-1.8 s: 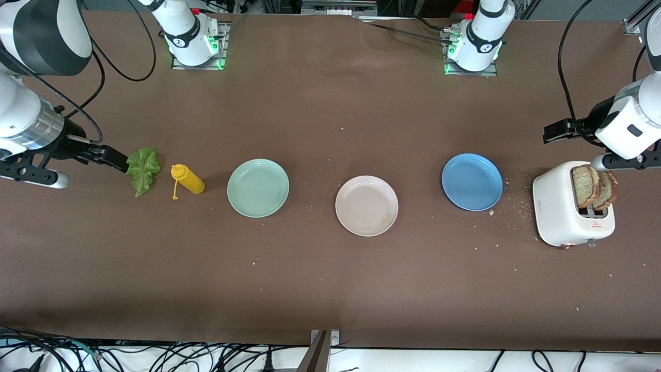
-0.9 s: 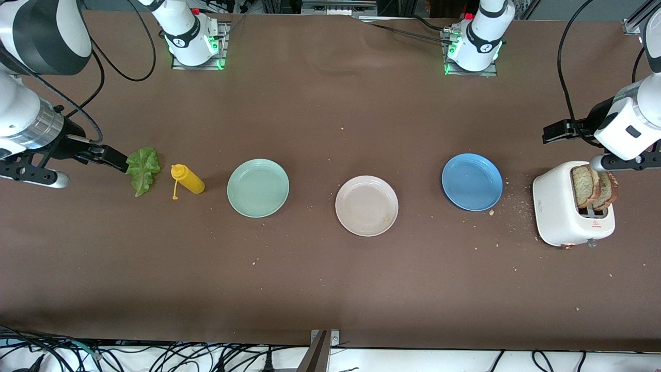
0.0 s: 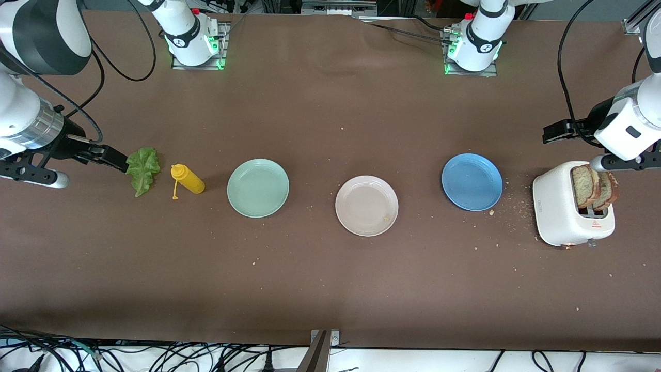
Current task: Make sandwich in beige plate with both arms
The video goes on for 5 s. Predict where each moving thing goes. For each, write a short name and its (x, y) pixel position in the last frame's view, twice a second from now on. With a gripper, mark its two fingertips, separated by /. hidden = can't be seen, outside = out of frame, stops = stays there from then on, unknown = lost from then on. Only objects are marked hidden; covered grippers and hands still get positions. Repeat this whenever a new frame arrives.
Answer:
robot's left gripper: (544, 139)/(584, 137) (544, 139)/(584, 137) (544, 139)/(584, 137) (544, 139)/(583, 137) (543, 140)/(582, 138) (543, 140)/(582, 138) (543, 140)/(582, 138) (536, 137)/(575, 135) (527, 152)/(562, 150) (567, 169)/(601, 171) (575, 177)/(608, 179)

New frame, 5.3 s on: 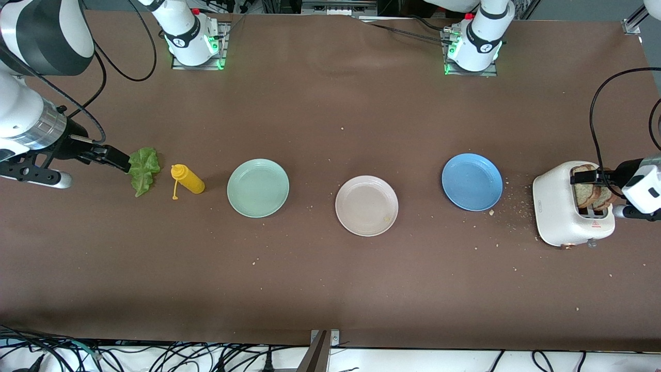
bread slice: (586, 187) (586, 187) (587, 187) (594, 184) (541, 180) (438, 184) (381, 192) (365, 196) (365, 205) (369, 207) (373, 209)
robot's left gripper: (571, 181)/(603, 183) (571, 185)/(597, 187) (581, 187)/(586, 187) (604, 178)/(608, 179) (549, 176)/(551, 177) (441, 183)/(443, 184) (389, 194)/(390, 194) (376, 195)/(377, 196) (368, 202)/(373, 204) (374, 206)/(386, 210) (420, 207)/(436, 207)
robot's right gripper: (91, 162)/(126, 169) (91, 162)/(126, 169) (91, 162)/(126, 169) (92, 162)/(127, 169) (93, 162)/(127, 170) (93, 163)/(128, 170) (92, 164)/(128, 169) (81, 169)/(117, 164) (96, 172)/(124, 156) (122, 176)/(143, 155) (138, 177)/(153, 152)

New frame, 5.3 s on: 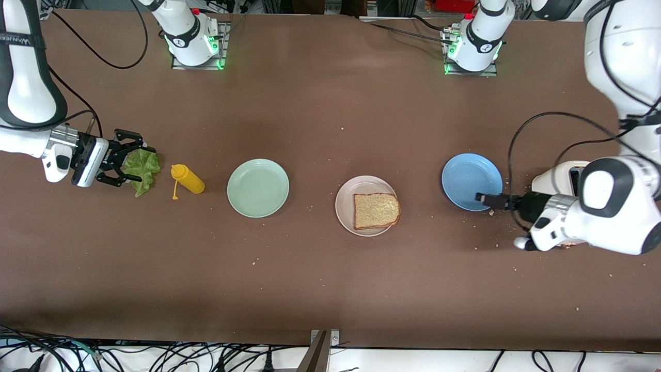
yellow mustard bottle: (188, 179) (188, 179) (188, 179) (188, 180) (186, 185) (185, 197) (195, 212) (220, 218) (248, 214) (272, 198) (296, 183)
robot's left gripper: (480, 194)/(502, 195) (524, 186)/(555, 188) (547, 177)/(583, 179) stops
robot's right gripper: (142, 179)/(155, 152) (158, 188)/(167, 161) (172, 192)/(180, 166) (178, 194)/(186, 168) (190, 191)/(195, 176) (186, 202)/(189, 194) (197, 214)/(199, 211) (213, 222)/(215, 218) (242, 219)/(245, 216) (270, 204)/(272, 201) (288, 185)/(289, 183)

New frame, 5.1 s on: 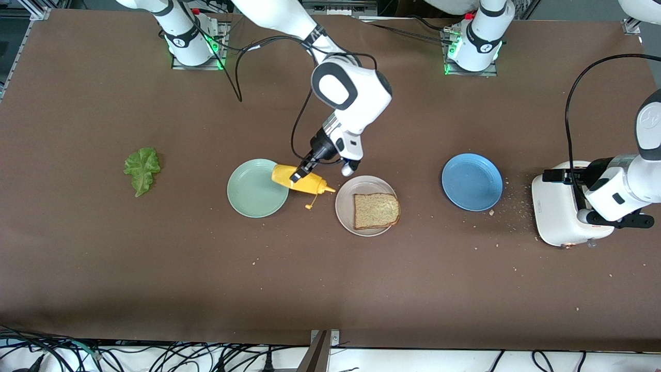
yellow mustard bottle: (301, 180) (312, 181) (323, 183) (321, 188) (291, 195) (242, 204) (192, 214) (177, 208) (179, 200) (185, 198) (189, 198)
robot's right gripper: (292, 181)/(293, 179) (309, 175)/(310, 174) (319, 183)/(319, 182) (316, 189)/(317, 188) (287, 196)/(288, 194) (230, 204)/(232, 200) (185, 213)/(187, 209) (181, 210)/(182, 206) (184, 199)/(185, 196) (190, 201)/(191, 198) (195, 201)/(196, 197)

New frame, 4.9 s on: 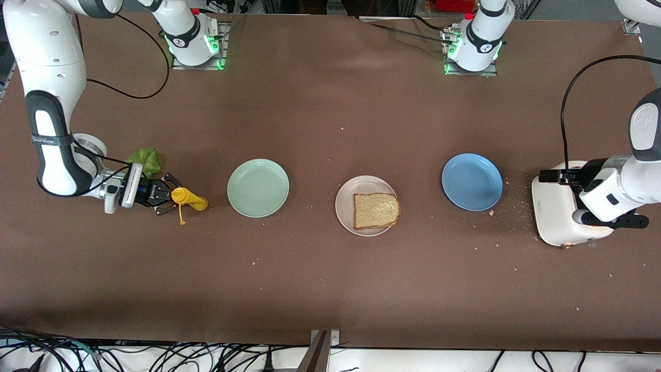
robot's left gripper: (541, 177)/(577, 179) (541, 177)/(577, 179) (541, 177)/(577, 179) (541, 177)/(577, 179) (548, 184)/(585, 186) (551, 190)/(588, 191) (554, 184)/(592, 184) (560, 188)/(598, 185) (557, 189)/(593, 184) (547, 193)/(582, 187) (549, 194)/(584, 187)
robot's right gripper: (195, 201)/(196, 198) (193, 206)/(196, 192) (184, 210)/(189, 189) (157, 206)/(163, 184) (109, 207)/(119, 181) (60, 182)/(79, 162) (39, 158)/(75, 155) (84, 165)/(116, 169) (122, 170)/(149, 174) (132, 172)/(157, 176) (142, 177)/(148, 177)

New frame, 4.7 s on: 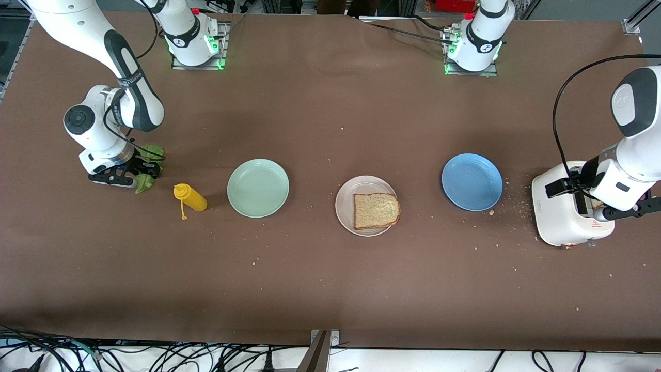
bread slice: (601, 188) (601, 188) (601, 188) (601, 188) (601, 188) (601, 188) (601, 188) (609, 185) (625, 178) (588, 182) (545, 186)
green lettuce leaf: (147, 168) (142, 171) (130, 166) (145, 153) (200, 160) (288, 187) (350, 202) (368, 199) (368, 198) (370, 203) (372, 208)
robot's left gripper: (548, 194)/(583, 187) (550, 194)/(585, 187) (548, 194)/(583, 187) (560, 191)/(597, 188) (601, 179)/(638, 178) (600, 178)/(633, 175) (590, 186)/(619, 183) (606, 185)/(612, 185) (639, 171)/(642, 171) (611, 172)/(614, 172) (566, 176)/(568, 176)
robot's right gripper: (137, 174)/(154, 176) (141, 180)/(144, 180) (126, 173)/(129, 174) (113, 158)/(116, 159) (198, 174)/(200, 176) (279, 207)/(281, 210) (339, 221)/(339, 224) (365, 202)/(366, 204) (358, 208)/(359, 211) (361, 212)/(361, 214) (361, 209)/(363, 219)

